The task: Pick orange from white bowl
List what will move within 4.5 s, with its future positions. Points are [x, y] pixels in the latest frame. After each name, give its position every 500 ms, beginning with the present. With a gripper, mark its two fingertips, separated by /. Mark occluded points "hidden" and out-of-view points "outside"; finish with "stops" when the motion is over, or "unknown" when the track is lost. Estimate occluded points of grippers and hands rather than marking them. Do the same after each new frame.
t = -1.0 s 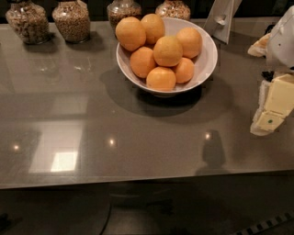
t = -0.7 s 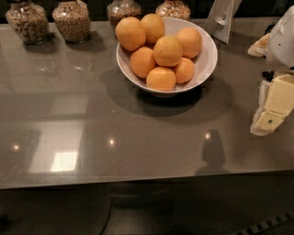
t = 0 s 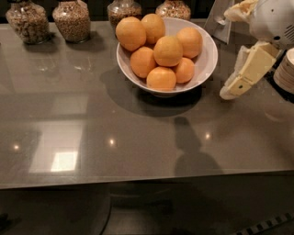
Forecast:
robot gripper with cream fingers: [222, 96]/[225, 15] [203, 71]/[207, 0] [203, 72]/[206, 0] [201, 67]/[198, 0] [193, 61]/[185, 6] [181, 55]/[170, 15] [178, 61]/[159, 17] [175, 64]/[157, 25] [175, 66]/[157, 30] [174, 66]/[158, 35]

